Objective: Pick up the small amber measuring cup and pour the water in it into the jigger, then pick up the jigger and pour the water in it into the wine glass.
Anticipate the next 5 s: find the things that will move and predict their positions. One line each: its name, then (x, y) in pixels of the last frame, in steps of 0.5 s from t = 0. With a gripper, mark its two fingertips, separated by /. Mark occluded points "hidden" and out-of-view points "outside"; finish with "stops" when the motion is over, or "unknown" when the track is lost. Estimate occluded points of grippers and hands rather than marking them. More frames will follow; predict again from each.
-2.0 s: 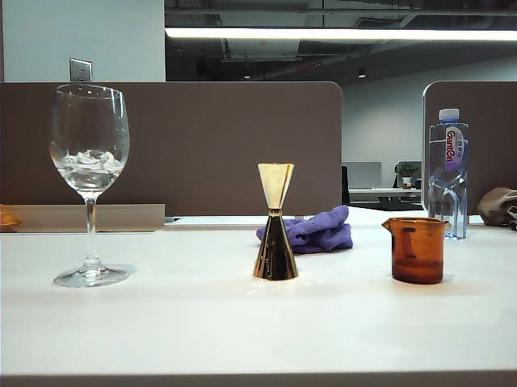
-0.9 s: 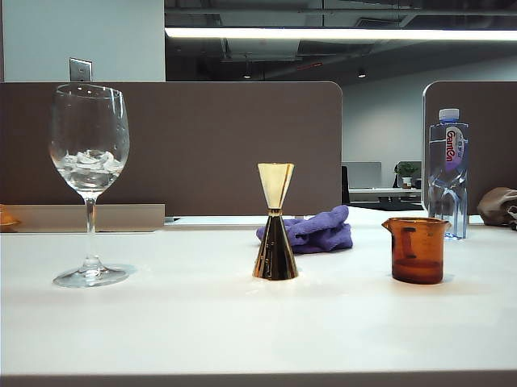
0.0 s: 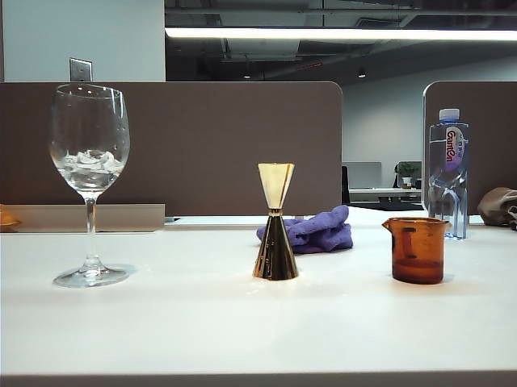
small amber measuring cup: (418, 250) (418, 250) (418, 250) (418, 250) (418, 250) (417, 250) (409, 249) stops
robot's right gripper: outside outside (472, 124)/(472, 124) (494, 161)/(497, 162) (447, 222)/(457, 224) (422, 232)/(450, 237) (412, 227)/(440, 226) (409, 252)/(452, 247) (382, 252)/(430, 246) (368, 255)/(414, 249) (379, 256)/(415, 251)

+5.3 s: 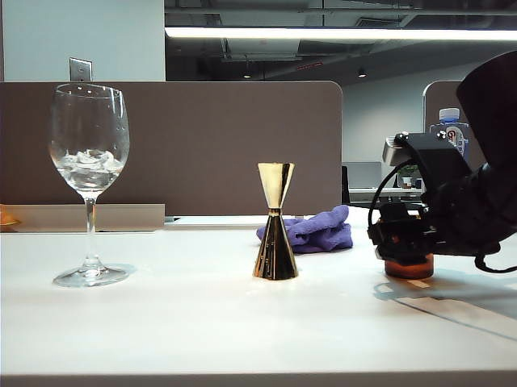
small amber measuring cup: (409, 247) (409, 239) (402, 215) (385, 162) (362, 128) (336, 129) (324, 134) (312, 139) (308, 136) (304, 125) (300, 104)
robot's right gripper: (380, 255)/(414, 251) (380, 255)/(414, 251) (379, 233)/(413, 230) (355, 163)/(387, 162) (338, 138)/(368, 136) (304, 141)/(333, 134) (306, 149)/(332, 139) (292, 155)/(313, 138) (295, 158)/(309, 135) (294, 151)/(301, 124) (291, 134)/(293, 103)

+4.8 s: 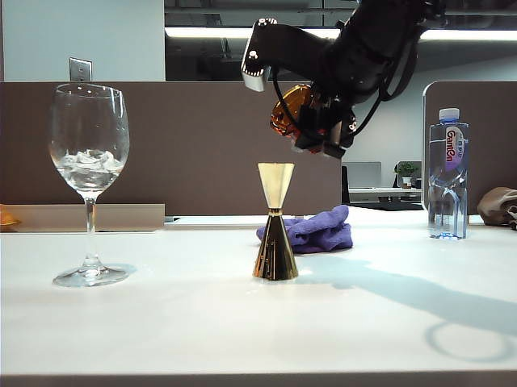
small amber measuring cup: (303, 119) (297, 93) (295, 82) (294, 76) (293, 73) (290, 70) (288, 69) (283, 69) (290, 69) (343, 80) (396, 138)
robot's right gripper: (293, 145)/(298, 116) (287, 123)/(288, 91) (290, 104)/(288, 70) (289, 102)/(284, 68) (287, 93)/(283, 58) (283, 93)/(277, 57) (280, 93)/(272, 56) (275, 92)/(265, 55) (274, 92)/(270, 56) (328, 98)/(348, 73) (366, 155)/(398, 150)

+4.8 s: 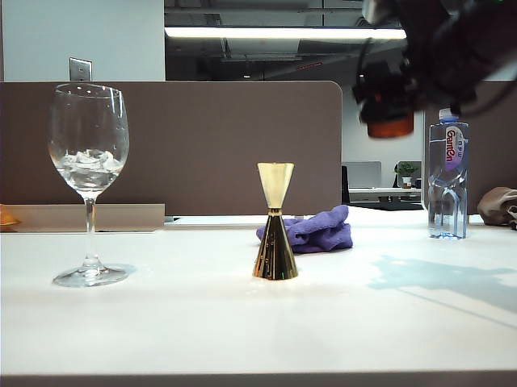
small amber measuring cup: (388, 107) (408, 181) (409, 223) (415, 245) (420, 251) (422, 251) (427, 250) stops
robot's right gripper: (358, 116)/(390, 109) (377, 190)/(409, 186) (375, 229)/(407, 226) (383, 258)/(415, 253) (389, 259)/(422, 254) (390, 250)/(450, 242) (413, 172)/(476, 168) (323, 172)/(378, 172) (269, 197)/(319, 197) (258, 216)/(297, 215) (250, 224)/(284, 223)

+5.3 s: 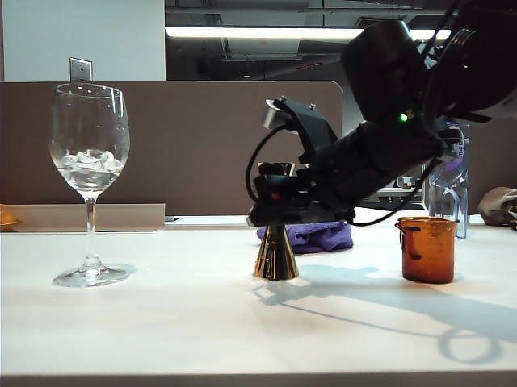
gold jigger: (275, 222) (275, 222) (279, 221) (278, 217) (267, 189) (244, 134) (208, 88) (183, 81) (173, 86) (169, 89) (151, 81)
robot's right gripper: (247, 223)/(278, 222) (250, 225)/(273, 224) (257, 221)/(270, 220) (259, 217)/(268, 217) (245, 188)/(252, 189) (229, 132)/(237, 133) (186, 85)/(194, 86) (166, 74)/(174, 74) (152, 90)/(160, 89) (155, 92)/(162, 89) (131, 83)/(139, 81)

